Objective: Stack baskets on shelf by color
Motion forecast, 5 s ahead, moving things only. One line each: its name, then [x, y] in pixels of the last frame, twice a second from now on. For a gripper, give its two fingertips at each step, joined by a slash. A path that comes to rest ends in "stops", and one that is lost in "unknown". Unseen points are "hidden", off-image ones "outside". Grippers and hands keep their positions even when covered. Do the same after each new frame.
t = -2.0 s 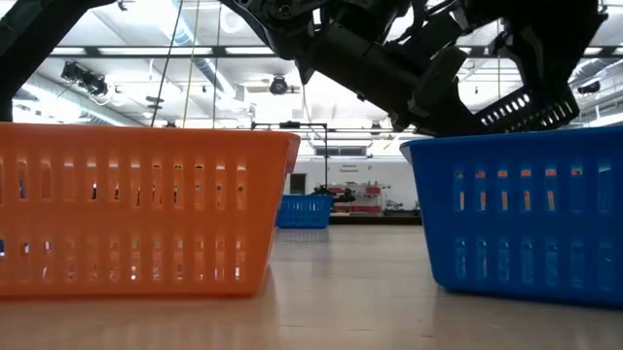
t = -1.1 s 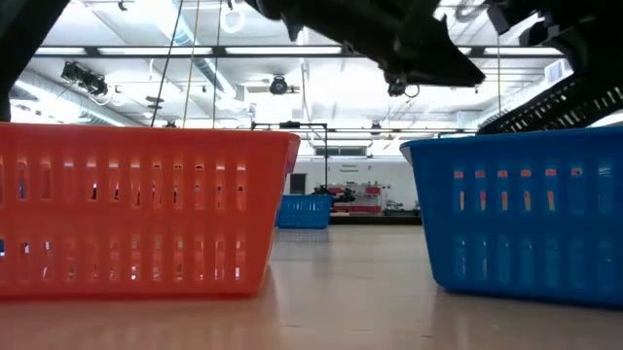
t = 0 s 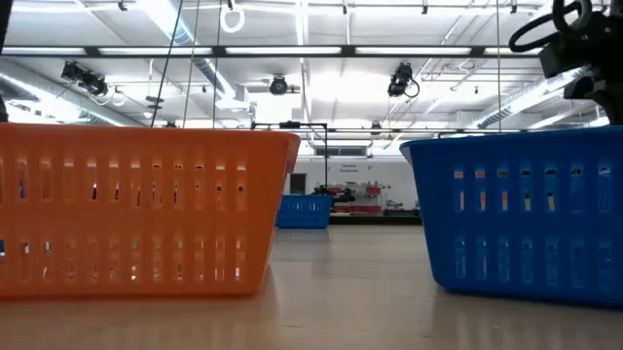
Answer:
blue plastic basket: [526, 216] [526, 216] [526, 216] [526, 216] [526, 216] [526, 216] [526, 216] [526, 216] [526, 216] [466, 212] [389, 211]
robot's left gripper: outside outside outside outside [268, 82]/[268, 81] [231, 156]/[233, 155] [229, 159]/[231, 157] stops
robot's right gripper: outside outside outside outside [608, 94]/[590, 103] [510, 90]/[498, 98] [431, 84]/[413, 93] [450, 136]/[419, 144] [444, 172]/[410, 175] [373, 180]/[357, 173] [426, 168]/[410, 165]

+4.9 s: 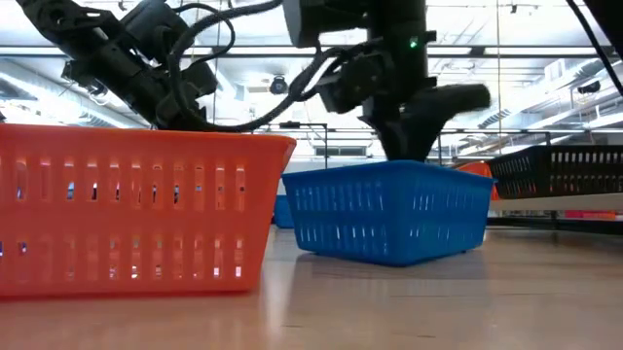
blue plastic basket: [389, 211] [389, 211] [389, 211] [389, 211] [395, 207] [432, 177] [499, 107] [535, 98] [552, 128] [565, 153] [565, 153]
robot's right gripper: [415, 175]/[401, 170] [467, 142]/[434, 147] [432, 135]/[399, 140] [436, 155]/[402, 161] [428, 212]/[414, 210] [424, 149]/[423, 149] [495, 75]/[494, 75] [524, 96]/[523, 96] [609, 150]/[604, 150] outside/[617, 132] [480, 87]/[475, 93]

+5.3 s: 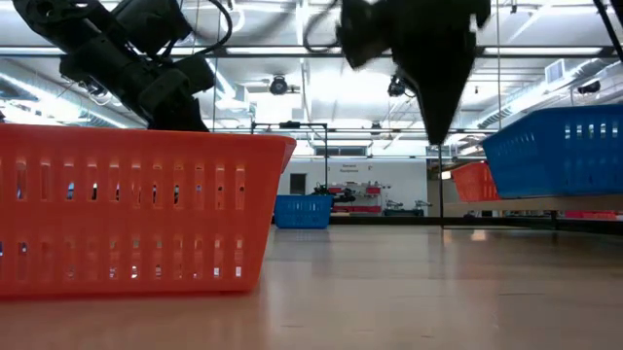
blue plastic basket: [565, 153] [580, 150] [592, 149] [596, 149] [604, 151] [604, 152] [604, 152] [604, 152] [602, 152] [597, 153] [593, 153]
robot's left gripper: [225, 160]/[226, 157] [223, 162]/[224, 158] [222, 163]/[222, 160] [223, 161]/[224, 158] [221, 162]/[222, 159] [231, 151]/[231, 148] [249, 121]/[249, 118] [260, 100]/[260, 96] [259, 101]/[259, 97] [253, 104]/[252, 99] [250, 96]/[247, 89]
robot's right gripper: [442, 144]/[440, 144] [533, 152]/[526, 150] [527, 99]/[519, 107] [577, 148]/[566, 147] [592, 135]/[580, 135] [555, 32]/[546, 49] outside outside outside outside outside

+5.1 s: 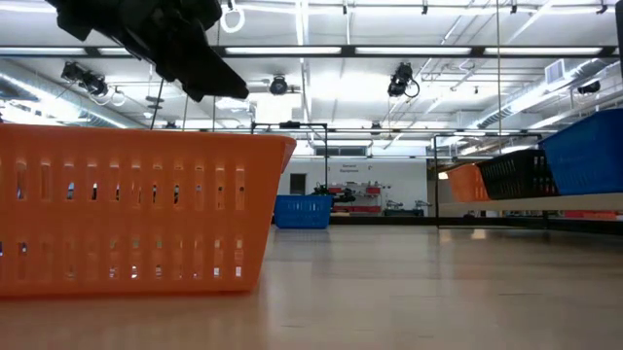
robot's left gripper: [248, 94]/[245, 87] [245, 68]/[233, 62] [352, 12]/[345, 12] [428, 89]/[422, 100] [371, 161]/[363, 173] [298, 117]/[298, 117] [257, 119]/[258, 118] [253, 125]/[256, 124] [253, 124]/[256, 123] [253, 123]/[256, 122] [259, 100]/[262, 98]
robot's right gripper: outside outside outside outside outside/[393, 4] [360, 56]/[364, 58] [322, 101]/[323, 103] [284, 126]/[288, 127] [269, 108]/[275, 111] [269, 108]/[274, 110] [258, 89]/[264, 93]

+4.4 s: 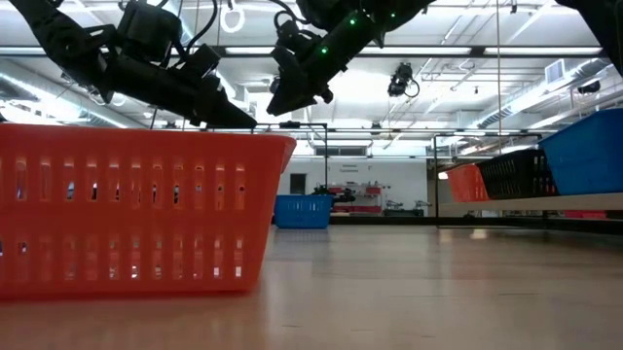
robot's left gripper: [253, 123]/[256, 123] [258, 103]/[262, 101] [259, 100]/[262, 98] [259, 98]/[262, 96] [261, 107]/[263, 101] [224, 169]/[225, 160] [212, 167]/[212, 164] [211, 200]/[209, 202] [223, 217]/[220, 221] [220, 218]/[219, 218] [285, 164]/[285, 164]
robot's right gripper: [269, 108]/[274, 110] [259, 91]/[265, 95] [254, 80]/[260, 85] [252, 76]/[259, 81] [252, 75]/[258, 80] [257, 95]/[261, 101] [313, 124]/[316, 128] [301, 61]/[304, 67] [311, 67]/[314, 72] [313, 69]/[317, 75] [328, 27]/[331, 36]

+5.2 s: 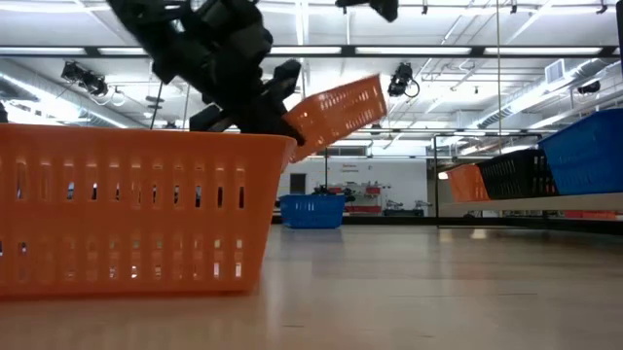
orange plastic basket: [325, 119] [333, 115] [335, 118] [337, 121] [424, 130] [425, 97] [456, 119] [487, 140] [498, 150] [495, 167] [494, 177]
robot's left gripper: [304, 140]/[304, 140] [292, 140]/[292, 140] [293, 142]/[293, 142] [302, 134]/[299, 136] [323, 74]/[318, 81] [312, 75]/[312, 76] [308, 81]/[308, 81] [309, 76]/[309, 76] [308, 79]/[307, 79] [306, 81]/[306, 81] [289, 107]/[288, 107]
robot's right gripper: outside/[339, 2] [371, 58]/[374, 66] [361, 101]/[365, 106] [373, 111]/[373, 111] [440, 110]/[441, 110] [452, 84]/[454, 84] [514, 102]/[516, 102] [541, 125]/[543, 125] [526, 136]/[529, 136] [522, 136]/[537, 137] [503, 121]/[516, 129]

